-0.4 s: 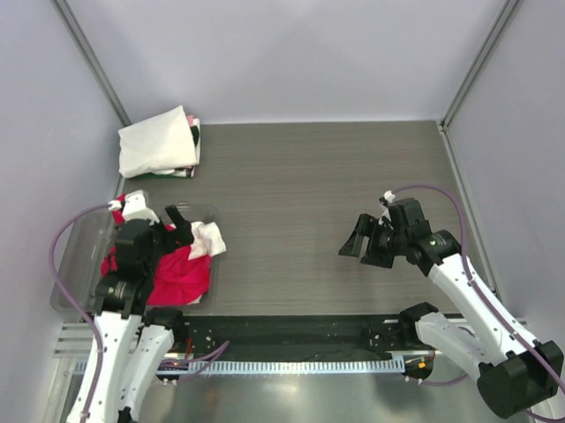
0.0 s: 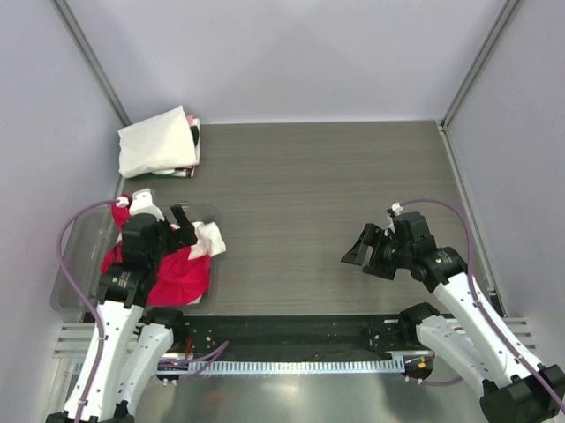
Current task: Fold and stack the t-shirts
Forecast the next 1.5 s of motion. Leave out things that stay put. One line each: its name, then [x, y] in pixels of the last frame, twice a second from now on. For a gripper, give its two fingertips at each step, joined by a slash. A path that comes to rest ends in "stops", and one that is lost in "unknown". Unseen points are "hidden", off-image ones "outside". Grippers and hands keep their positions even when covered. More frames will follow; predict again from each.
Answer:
robot's left gripper: [161, 236]/[192, 225] [127, 204]/[136, 180] [87, 183]/[64, 154] [98, 158]/[68, 127]

